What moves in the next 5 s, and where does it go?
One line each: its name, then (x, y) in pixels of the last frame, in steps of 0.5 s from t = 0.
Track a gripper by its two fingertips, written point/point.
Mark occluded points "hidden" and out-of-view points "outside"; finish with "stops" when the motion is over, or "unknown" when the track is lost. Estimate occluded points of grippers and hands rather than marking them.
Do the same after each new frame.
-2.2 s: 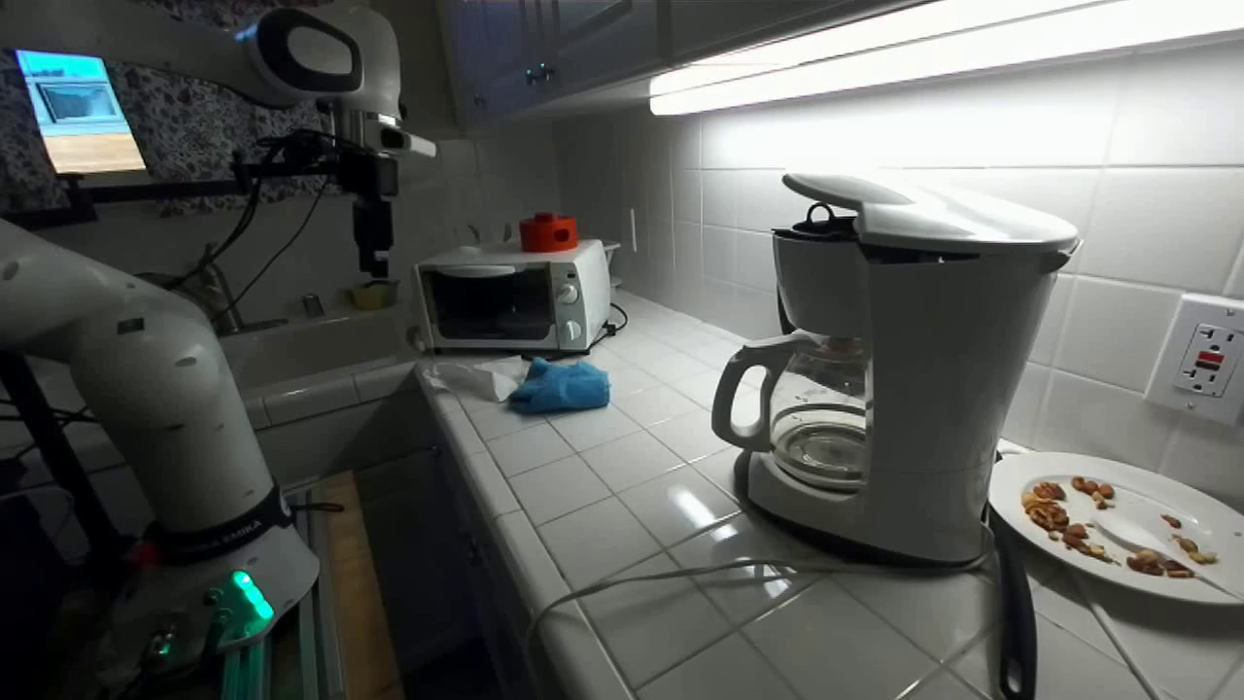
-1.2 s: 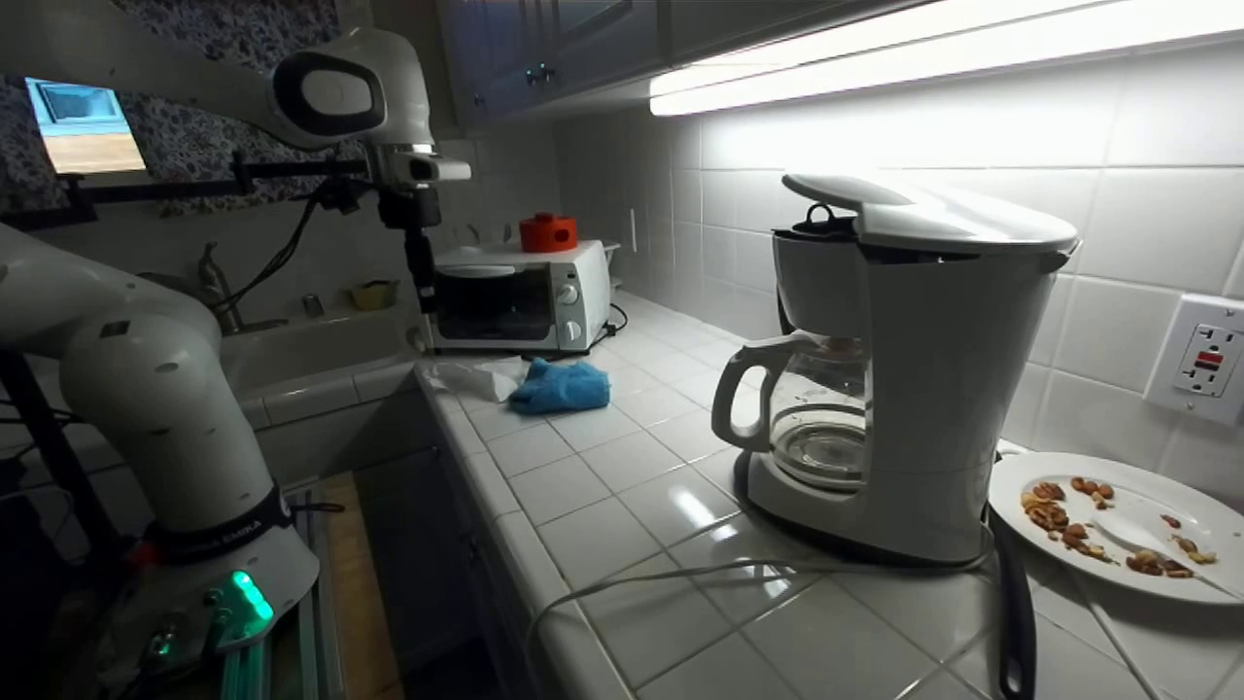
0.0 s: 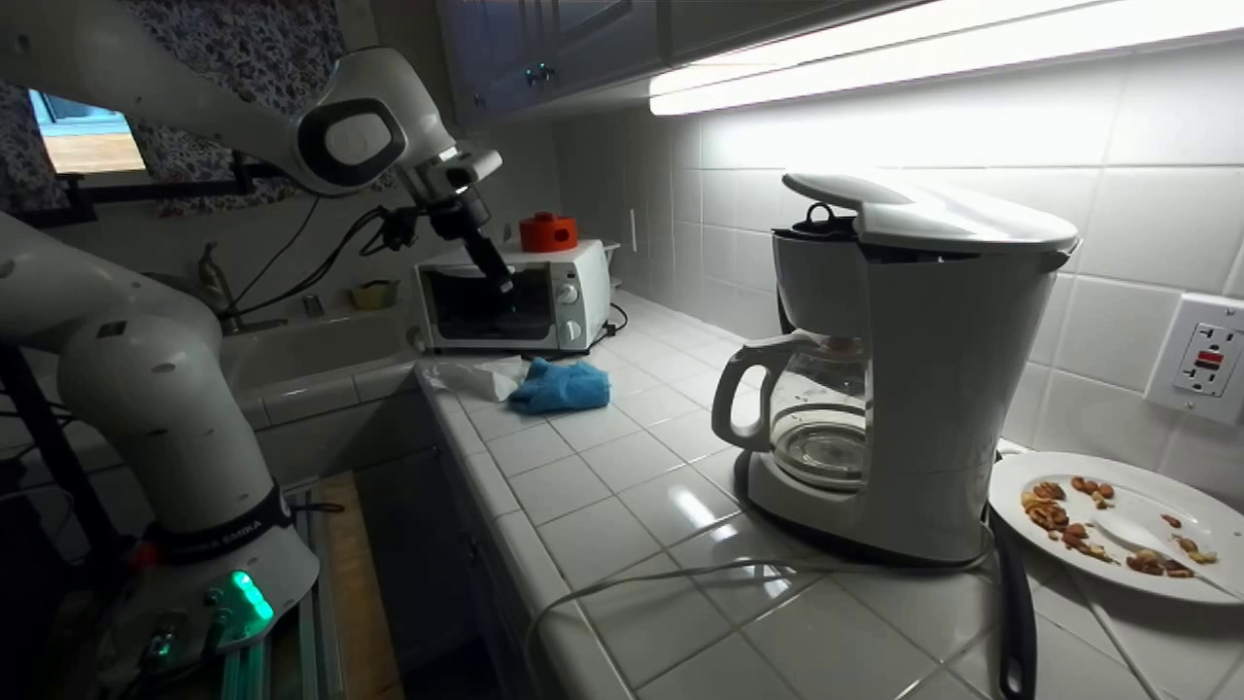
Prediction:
blue cloth: (562, 387) (562, 387) (562, 387) (562, 387) (570, 391) (590, 405) (596, 415) stops
gripper: (516, 302)/(504, 289) (536, 344)/(525, 332) (549, 354)/(545, 351) (539, 370)/(538, 369) (551, 384)/(550, 383) (570, 410)/(569, 409) (580, 423)/(574, 416) (580, 393)/(562, 382) (590, 391)/(568, 384) (606, 393)/(583, 382) (612, 420)/(593, 408)

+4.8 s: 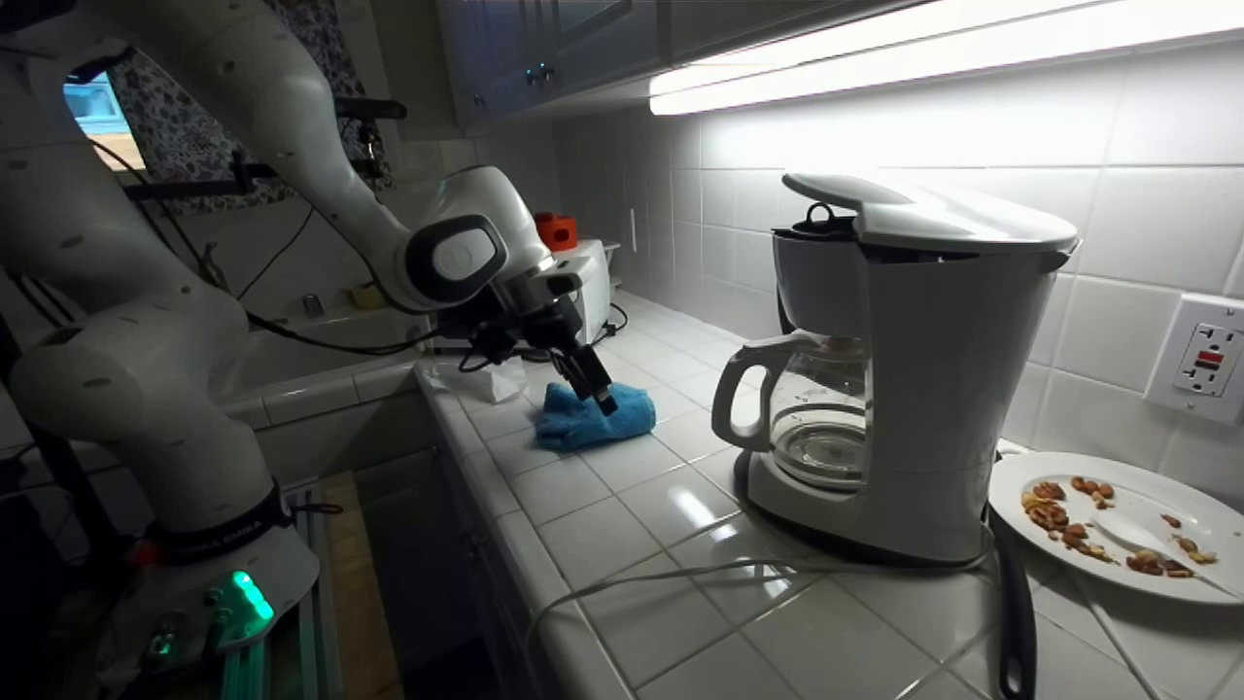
blue cloth: (597, 416) (603, 419) (606, 422) (604, 424) (604, 424) (605, 424) (605, 425) (606, 426) (594, 420) (571, 408) (569, 409)
gripper: (610, 410)/(587, 396) (615, 427)/(601, 417) (614, 442)/(603, 431) (616, 417)/(598, 404) (606, 382)/(589, 368) (602, 399)/(591, 387) (598, 420)/(584, 403) (597, 425)/(589, 415) (593, 408)/(591, 406) (557, 383)/(556, 381) (543, 370)/(542, 369)

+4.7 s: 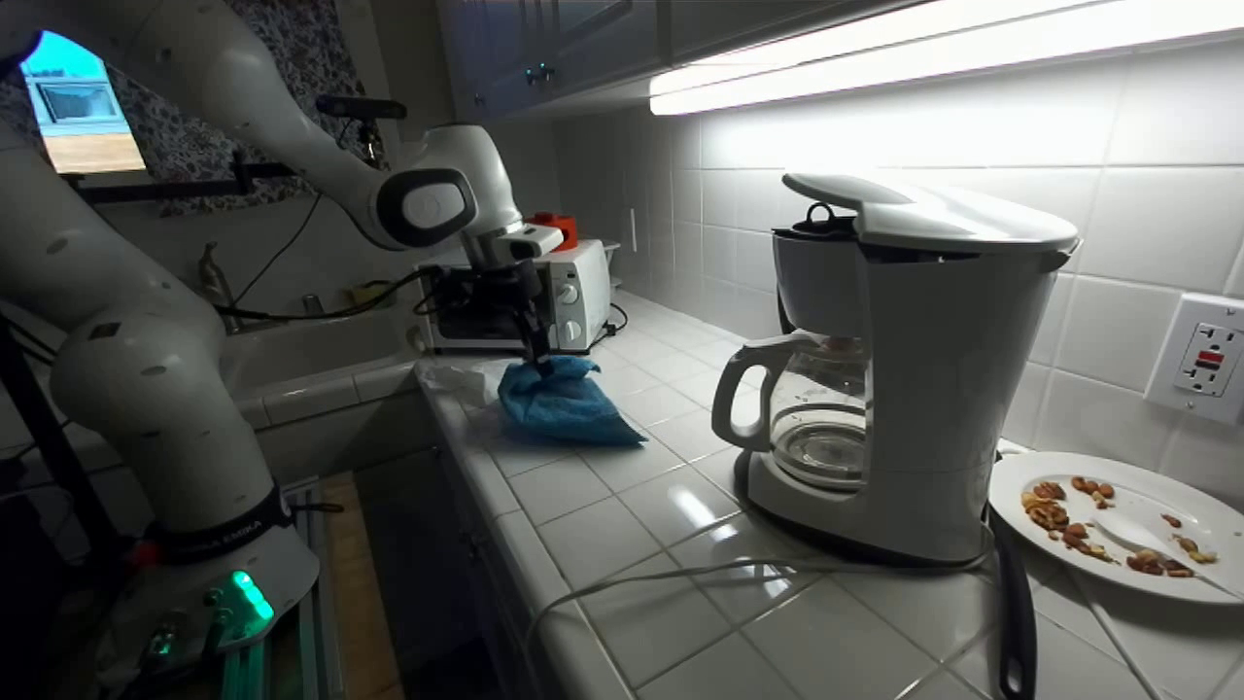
blue cloth: (564, 404) (572, 411) (580, 421) (586, 437) (592, 454) stops
gripper: (548, 374)/(547, 373) (550, 373)/(549, 371) (580, 386)/(580, 385) (591, 401)/(591, 399) (585, 418)/(586, 406) (583, 431)/(585, 411) (591, 447)/(592, 436) (591, 460)/(591, 459) (604, 446)/(604, 437) (607, 443)/(604, 425) (606, 460)/(603, 442)

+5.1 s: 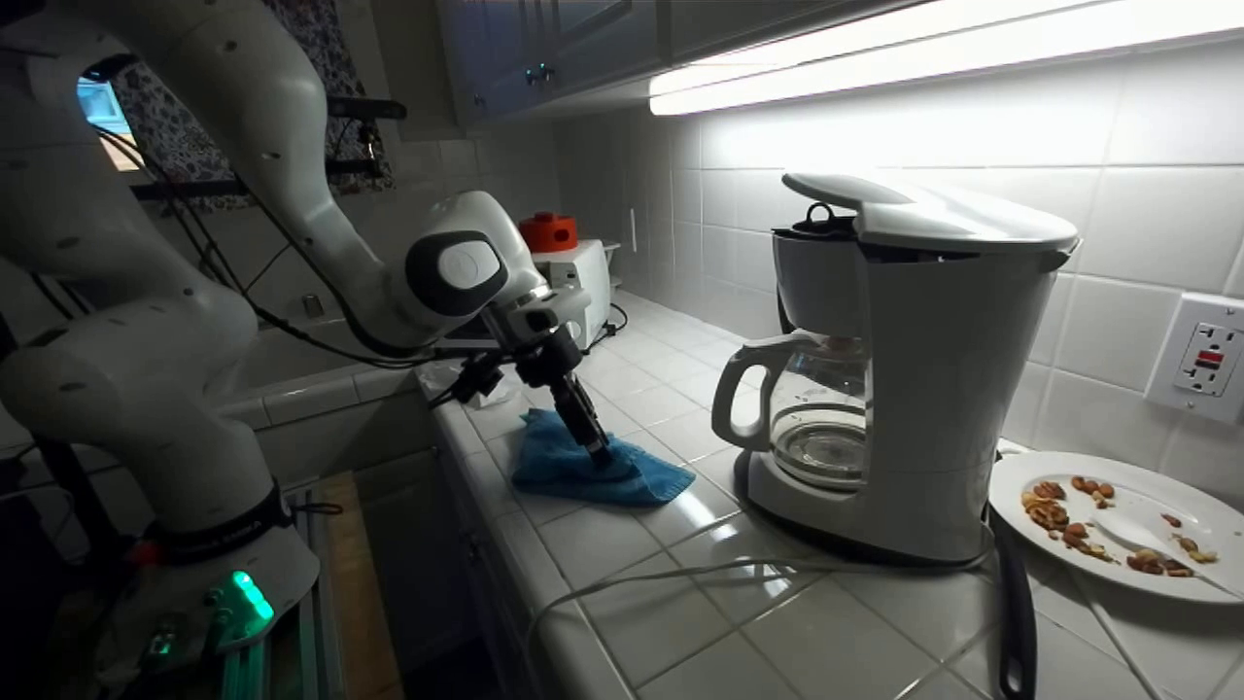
blue cloth: (595, 463) (598, 457) (598, 448) (583, 443) (577, 441) (577, 441) (579, 442) (582, 443) (585, 443) (577, 438) (567, 431)
gripper: (606, 462)/(603, 446) (608, 457)/(607, 453) (603, 426)/(602, 423) (571, 404)/(572, 398) (556, 391)/(559, 384) (576, 390)/(579, 374) (588, 423)/(588, 406) (593, 432)/(592, 426) (594, 411)/(594, 409) (580, 389)/(580, 388) (567, 377)/(567, 375)

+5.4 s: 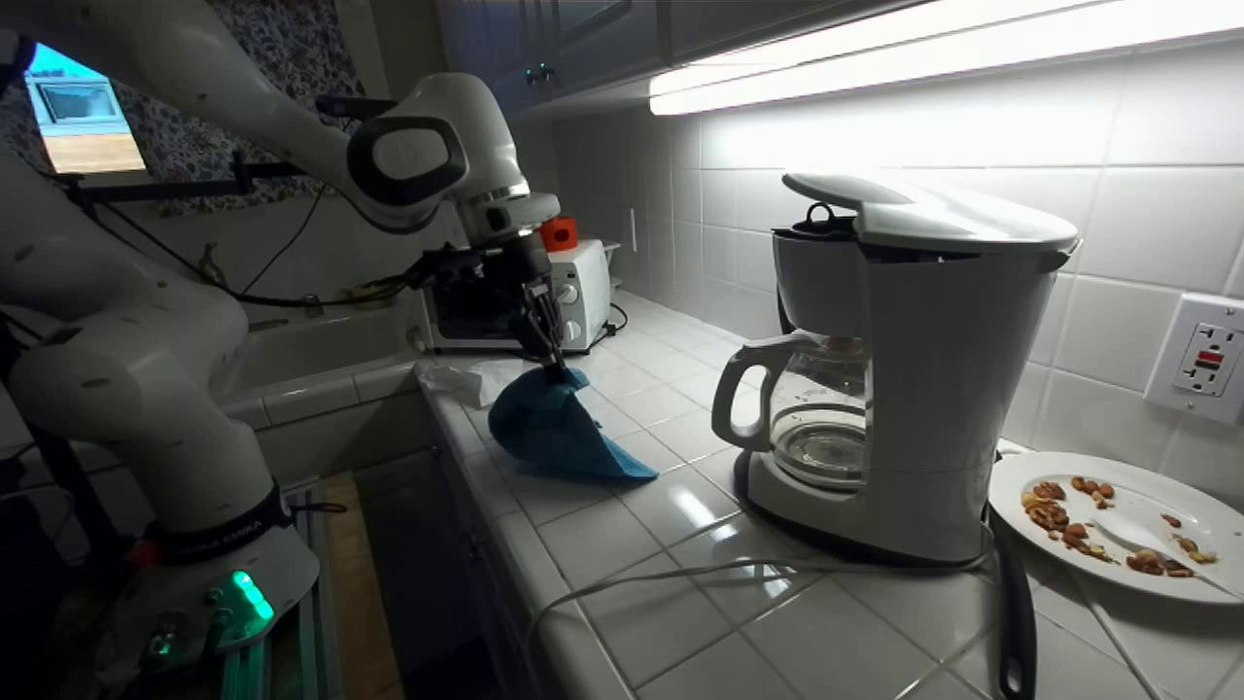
blue cloth: (560, 426) (569, 453) (568, 459) (568, 459) (568, 459) (568, 460) (570, 473) (571, 476) (571, 471) (568, 456) (561, 444)
gripper: (560, 380)/(562, 378) (555, 390)/(560, 386) (557, 388)/(558, 387) (556, 408)/(566, 398) (579, 422)/(586, 404) (586, 448)/(589, 434) (589, 469)/(590, 461) (590, 470)/(590, 470) (591, 430)/(592, 429) (564, 370)/(564, 369) (537, 354)/(538, 353)

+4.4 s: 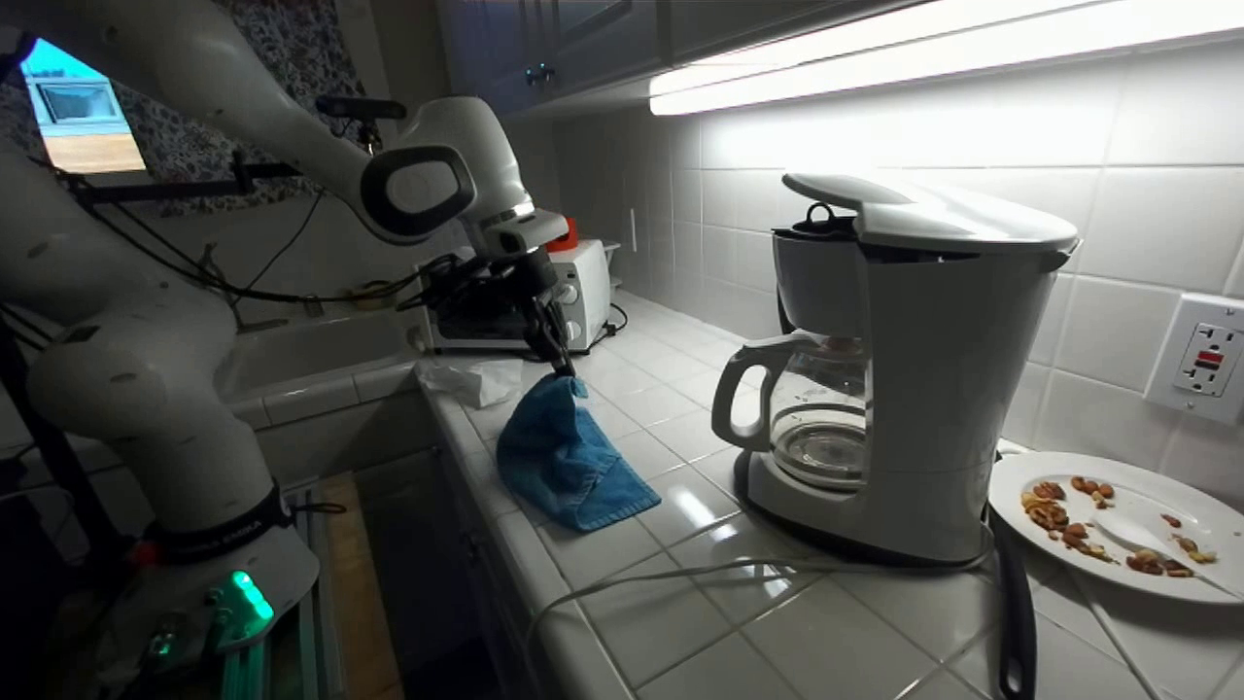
gripper: (570, 381)/(570, 380) (542, 353)/(542, 352) (526, 360)/(526, 359) (498, 376)/(498, 375) (490, 379)/(483, 368) (504, 372)/(489, 356) (512, 396)/(496, 382) (529, 414)/(521, 406) (530, 431)/(530, 430) (550, 442)/(549, 441) (569, 446)/(569, 445)

